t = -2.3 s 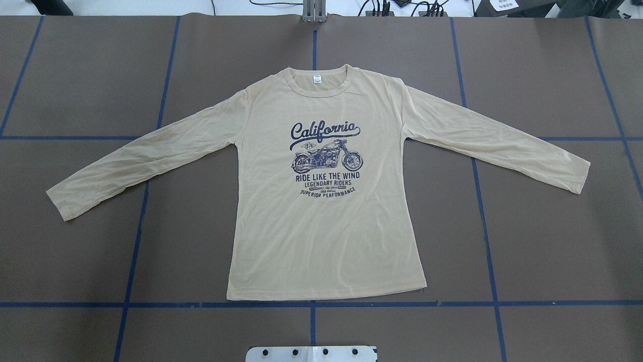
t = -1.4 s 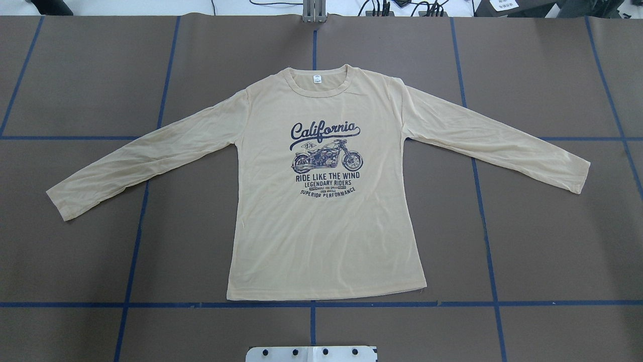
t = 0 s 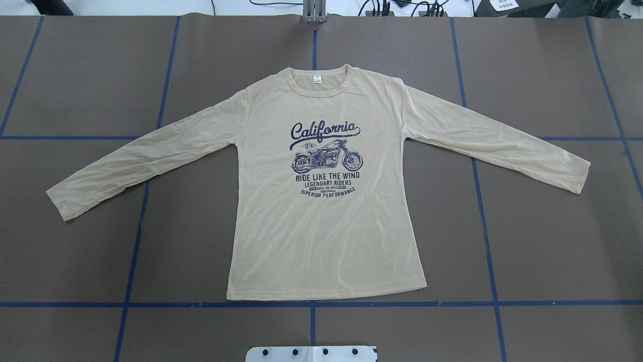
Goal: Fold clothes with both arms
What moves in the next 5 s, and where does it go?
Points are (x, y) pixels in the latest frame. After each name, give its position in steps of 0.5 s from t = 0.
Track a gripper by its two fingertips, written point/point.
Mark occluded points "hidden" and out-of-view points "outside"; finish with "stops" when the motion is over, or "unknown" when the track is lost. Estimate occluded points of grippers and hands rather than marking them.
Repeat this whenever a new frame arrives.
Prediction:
robot's right gripper: outside outside (615, 143)/outside (580, 155)/(607, 153) (572, 165)/(593, 164) (576, 167)/(595, 166) (579, 166)/(588, 165) (581, 166)/(587, 166) (582, 164)/(582, 164) (568, 138)/(569, 138) (525, 92)/(525, 92)

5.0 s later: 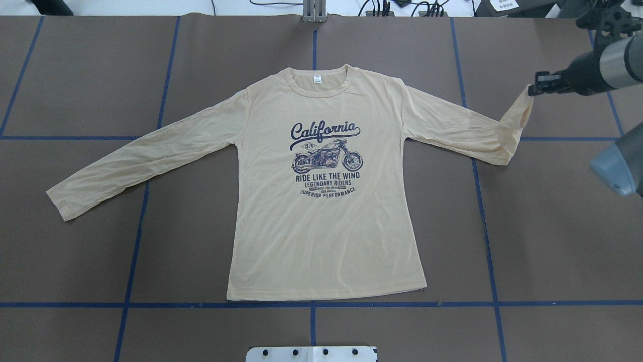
cream long-sleeve shirt: (312, 178) (304, 178) (296, 180) (292, 182) stops
robot's left gripper: outside outside outside outside outside outside outside outside outside/(30, 126) (18, 149)/(51, 158) (31, 169)/(62, 175)
robot's right gripper: (527, 93)/(527, 93) (420, 78)/(421, 78) (314, 70)/(314, 70) (236, 79)/(236, 79) (217, 88)/(217, 88) (191, 82)/(213, 86) (183, 65)/(228, 74) (283, 70)/(326, 73) (420, 91)/(463, 87) (563, 118)/(607, 108) (632, 135)/outside

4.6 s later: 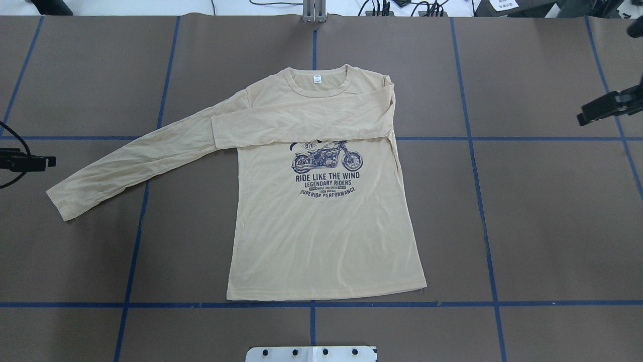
cream long-sleeve shirt: (290, 183) (290, 183) (290, 183) (290, 183) (290, 183) (291, 183) (291, 183) (292, 183) (297, 181) (303, 182) (310, 183)
robot's left gripper: (20, 153)/(54, 161) (32, 170)/(62, 176) (43, 179)/(67, 184) (43, 183)/(65, 188) (43, 188)/(63, 192) (46, 190)/(61, 194) (55, 191)/(57, 192) (63, 190)/(63, 190) (91, 151)/(91, 151) (145, 104)/(146, 104) (228, 81)/(229, 81)
robot's right gripper: (577, 121)/(622, 111) (634, 136)/outside stops

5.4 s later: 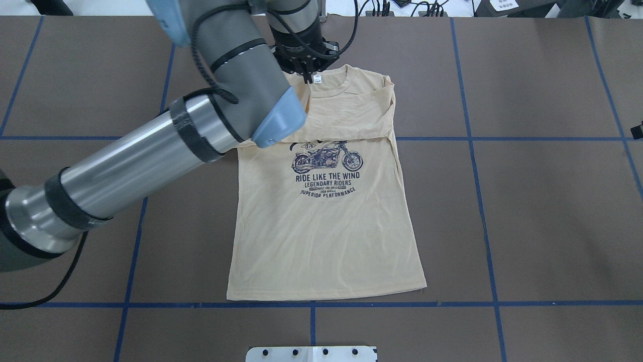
robot's left gripper: (309, 79)/(310, 79) (365, 97)/(366, 97) (377, 100)/(383, 97) (376, 109)/(413, 94) (304, 138)/(344, 134) (217, 178)/(258, 179) (195, 230)/(233, 231) (208, 283)/(244, 281) (218, 292)/(246, 290) (227, 291)/(249, 289) (226, 291)/(246, 290)
robot's right gripper: (635, 134)/outside (634, 134)/outside (633, 134)/outside (628, 129)/outside (559, 135)/(599, 136) (476, 187)/(517, 191) (435, 239)/(476, 241) (431, 247)/(472, 249) stops

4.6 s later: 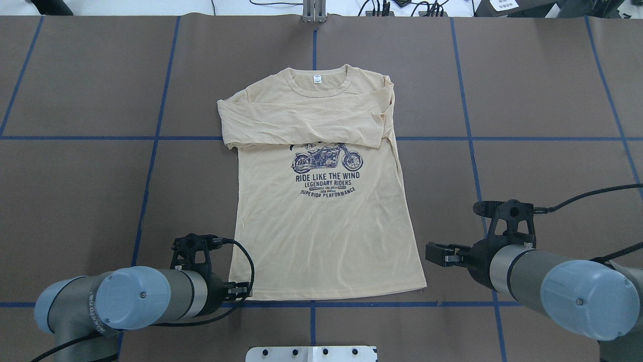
robot's left gripper: (227, 291)/(249, 289) (226, 292)/(246, 290) (230, 296)/(244, 295) (237, 295)/(238, 295) (241, 295)/(242, 295) stops
robot's right gripper: (430, 247)/(472, 249) (430, 248)/(471, 249) (430, 248)/(471, 249) (429, 250)/(470, 252) (421, 264)/(461, 266) (407, 278)/(432, 278) (407, 284)/(426, 284) (412, 281)/(431, 281) stops

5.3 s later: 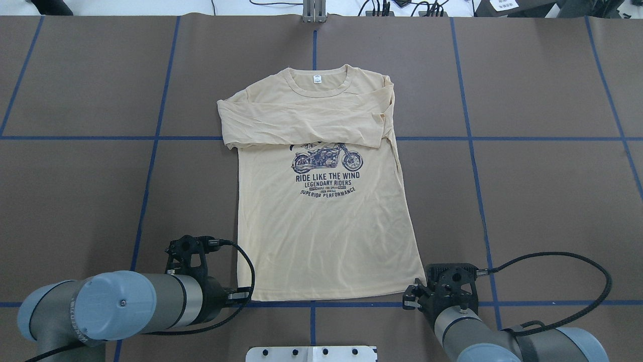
cream long-sleeve shirt: (320, 186) (320, 187) (319, 190) (315, 214) (311, 234) (307, 243) (307, 218) (306, 207) (306, 203) stops
robot's left gripper: (243, 295)/(244, 295) (243, 295)/(244, 295) (244, 295)/(245, 295) (223, 312)/(225, 312) (194, 359)/(195, 359) (212, 313)/(214, 313) (227, 228)/(228, 228) (214, 179)/(216, 179) (219, 158)/(220, 158) (220, 157)/(221, 157) (211, 149)/(230, 150)
robot's right gripper: (416, 283)/(429, 283) (420, 281)/(421, 281) (412, 278)/(413, 278) (413, 309)/(413, 309) (422, 344)/(422, 344) (406, 282)/(407, 282) (393, 209)/(394, 209) (388, 173)/(389, 173) (386, 159)/(387, 159) (385, 156)/(387, 157) (385, 143)/(404, 146)

